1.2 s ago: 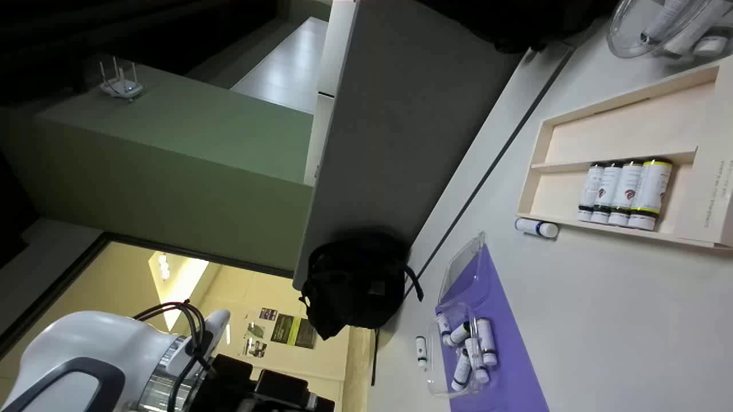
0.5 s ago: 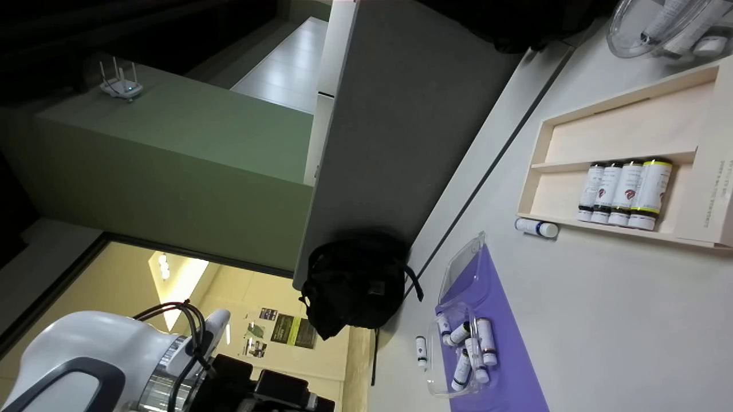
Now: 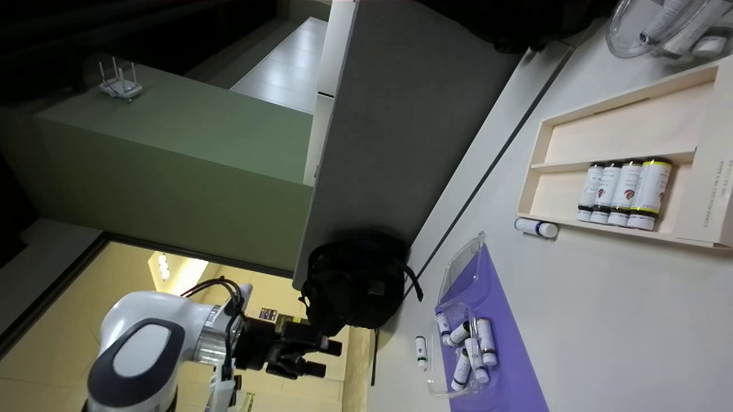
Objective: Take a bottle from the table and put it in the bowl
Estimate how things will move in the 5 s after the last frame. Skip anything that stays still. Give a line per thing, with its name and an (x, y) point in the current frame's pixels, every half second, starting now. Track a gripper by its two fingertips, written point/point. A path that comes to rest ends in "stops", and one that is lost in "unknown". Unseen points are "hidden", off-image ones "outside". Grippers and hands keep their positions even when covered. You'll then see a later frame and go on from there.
gripper: (340, 348)/(325, 369) (346, 330)/(337, 347) (360, 342)/(350, 358) (361, 341)/(351, 356) (364, 351)/(354, 363) (364, 352)/(354, 364) (363, 347)/(353, 360) (344, 362)/(335, 375) (349, 358)/(341, 371) (353, 352)/(347, 365) (369, 346)/(364, 360)

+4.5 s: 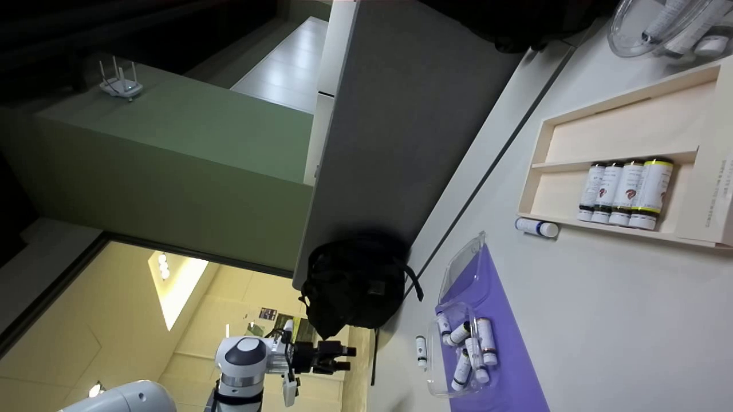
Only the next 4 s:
small white bottle with dark bands: (421, 351) (421, 351) (421, 351) (421, 351) (422, 352) (423, 352) (414, 354) (405, 362) (417, 373)
gripper: (354, 351)/(348, 365) (370, 346)/(365, 359) (377, 357)/(370, 369) (380, 353)/(374, 365) (411, 336)/(403, 347) (423, 340)/(416, 348) (418, 343)/(414, 345) (403, 349)/(399, 350) (421, 366)/(417, 365)

